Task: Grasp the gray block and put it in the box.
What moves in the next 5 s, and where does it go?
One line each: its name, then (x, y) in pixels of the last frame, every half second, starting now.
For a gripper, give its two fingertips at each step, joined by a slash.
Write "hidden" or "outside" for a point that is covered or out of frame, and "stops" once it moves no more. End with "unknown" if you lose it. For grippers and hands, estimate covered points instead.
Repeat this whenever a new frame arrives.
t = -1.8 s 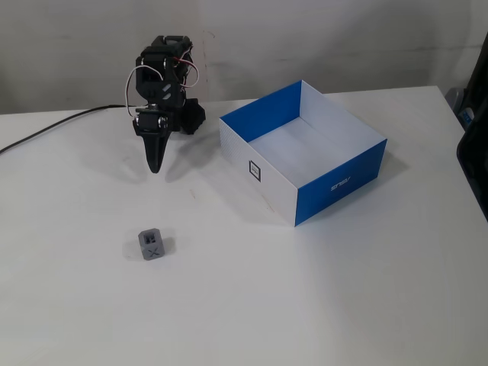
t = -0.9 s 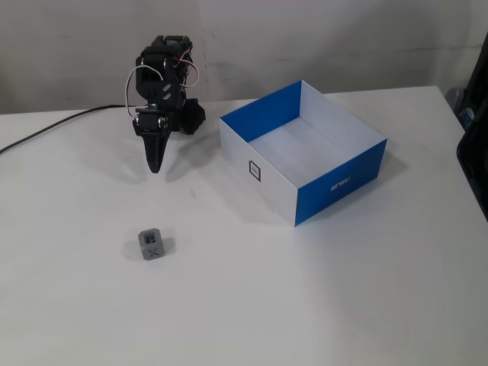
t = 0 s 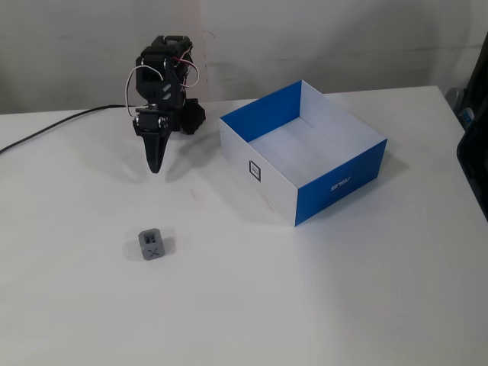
black gripper: (155, 172)/(155, 172) (155, 172)/(155, 172) (158, 172)/(158, 172) (164, 169)/(164, 169) (161, 149)/(161, 149) (147, 154)/(147, 154) (149, 158)/(149, 160) (155, 170)/(155, 172) (152, 188)/(152, 190) (144, 207)/(144, 210) (148, 222)/(147, 226)

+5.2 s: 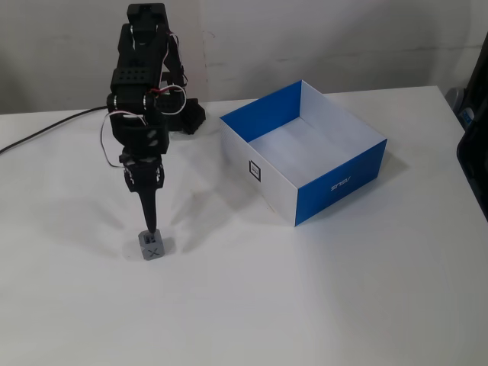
gray block: (151, 244) (151, 244) (151, 238) (152, 233) (170, 201) (189, 170) (207, 141) (225, 124) (242, 106) (261, 101) (285, 143)
black gripper: (152, 226)/(152, 232) (159, 231)/(159, 242) (154, 231)/(152, 243) (149, 230)/(146, 244) (166, 200)/(167, 211) (184, 169)/(188, 178) (201, 141)/(209, 148) (217, 125)/(230, 128) (233, 109)/(251, 109) (246, 97)/(271, 92) (244, 100)/(280, 91)

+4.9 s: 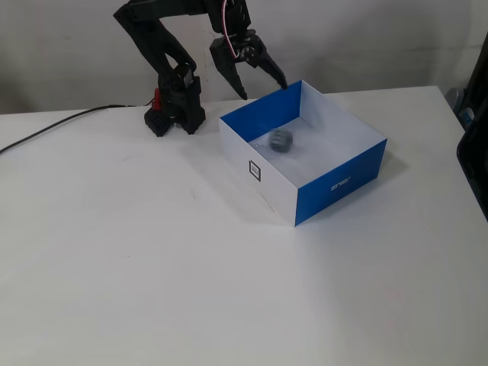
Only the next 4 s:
gray block: (281, 140) (305, 154) stops
black gripper: (246, 98)/(285, 88) (240, 107)/(258, 104) (213, 115)/(217, 114) (184, 125)/(186, 126) (161, 137)/(161, 138) (160, 152)/(160, 154) (158, 168)/(158, 170) (158, 174)/(158, 176) (158, 174)/(158, 176)

